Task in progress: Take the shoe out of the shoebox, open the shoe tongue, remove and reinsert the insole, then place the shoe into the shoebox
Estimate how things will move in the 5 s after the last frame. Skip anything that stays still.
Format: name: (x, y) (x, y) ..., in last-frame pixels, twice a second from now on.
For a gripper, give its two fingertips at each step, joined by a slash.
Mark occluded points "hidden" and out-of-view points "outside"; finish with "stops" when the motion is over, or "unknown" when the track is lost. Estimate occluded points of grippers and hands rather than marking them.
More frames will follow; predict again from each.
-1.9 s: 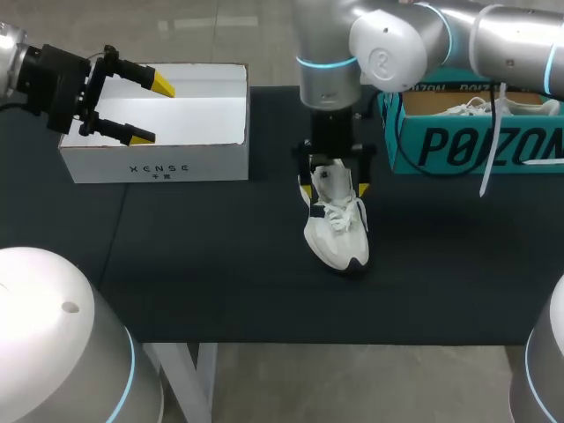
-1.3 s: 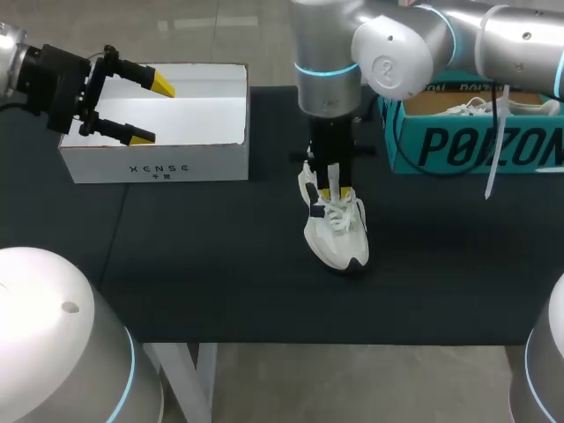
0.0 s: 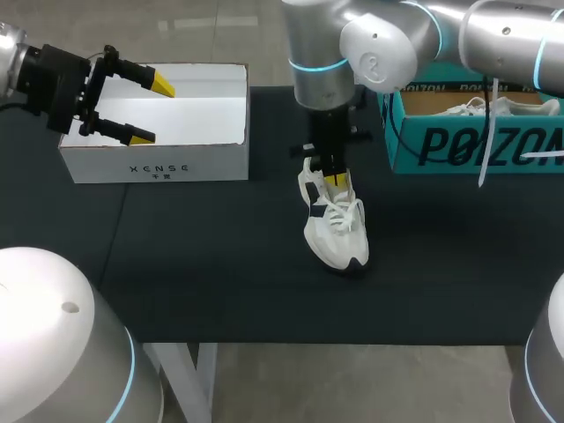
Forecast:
robot's right gripper: (335, 184)/(335, 184) (346, 189)/(346, 189) (338, 192)/(338, 192) (333, 176)/(333, 176) (323, 171)/(323, 171) (308, 136)/(308, 136) (317, 135)/(320, 123) (317, 145)/(322, 114) (316, 147)/(321, 115) (329, 147)/(322, 114) (325, 155)/(317, 124)

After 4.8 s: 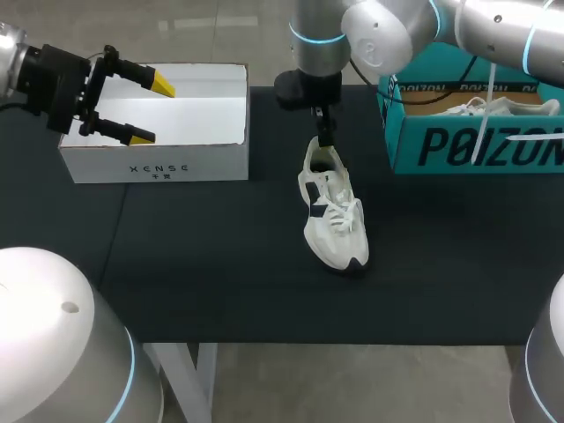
white sneaker: (334, 205) (334, 205) (332, 204) (328, 180) (323, 141) (326, 131) (331, 111) (345, 78) (359, 59) (376, 48) (420, 23)
robot's right gripper: (325, 147)/(318, 116) (322, 160)/(315, 130) (318, 167)/(312, 146) (321, 141)/(320, 137) (337, 93)/(337, 88) (349, 70)/(350, 65) (352, 66)/(354, 61) (391, 38)/(395, 34) (412, 29)/(416, 25) (427, 25)/(431, 22) (484, 14)/(490, 12)

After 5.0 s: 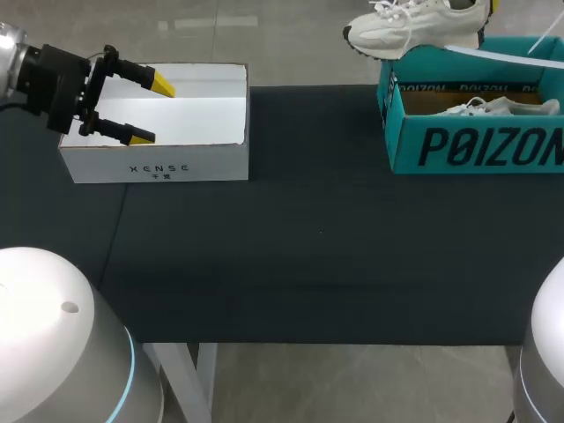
white sneaker: (420, 23) (455, 30) (474, 43) (477, 61) (472, 80) (471, 91) stops
robot's left gripper: (173, 97)/(155, 138) (173, 97)/(155, 138) (173, 97)/(155, 138) (173, 97)/(155, 138) (173, 97)/(155, 138) (173, 97)/(155, 138) (173, 97)/(155, 138) (173, 97)/(155, 138) (173, 97)/(155, 138) (187, 79)/(170, 124) (189, 53)/(179, 104)
robot's right gripper: (484, 14)/(490, 12) (520, 21)/(526, 18) (539, 38)/(545, 36) (537, 53)/(543, 51) (530, 74)/(536, 72) (530, 92)/(536, 91) (518, 82)/(550, 73) (509, 66)/(550, 59) (515, 59)/(559, 50) (518, 64)/(562, 55) (519, 65)/(562, 56)

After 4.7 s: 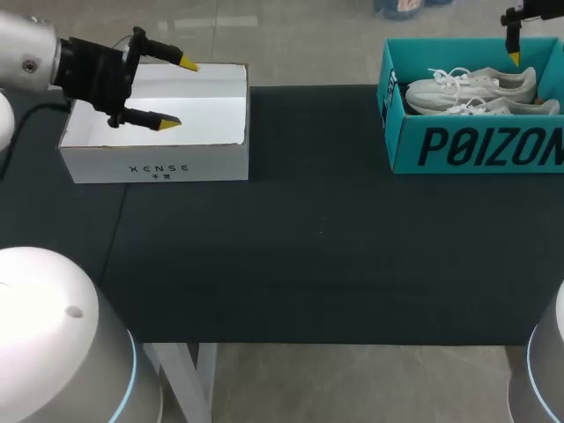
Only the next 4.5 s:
robot's left gripper: (196, 72)/(180, 120) (181, 41)/(178, 92) (176, 34)/(191, 84) (164, 18)/(194, 59) (159, 28)/(194, 53) (142, 48)/(183, 53) (141, 54)/(183, 54) (132, 63)/(173, 53) (136, 69)/(177, 56) (153, 76)/(194, 64)
robot's right gripper: (518, 64)/(562, 55) (519, 65)/(562, 56) (519, 65)/(562, 56) (519, 65)/(562, 57) (519, 65)/(562, 56) (528, 58)/outside (527, 56)/outside (530, 60)/outside (556, 94)/outside (551, 113)/outside

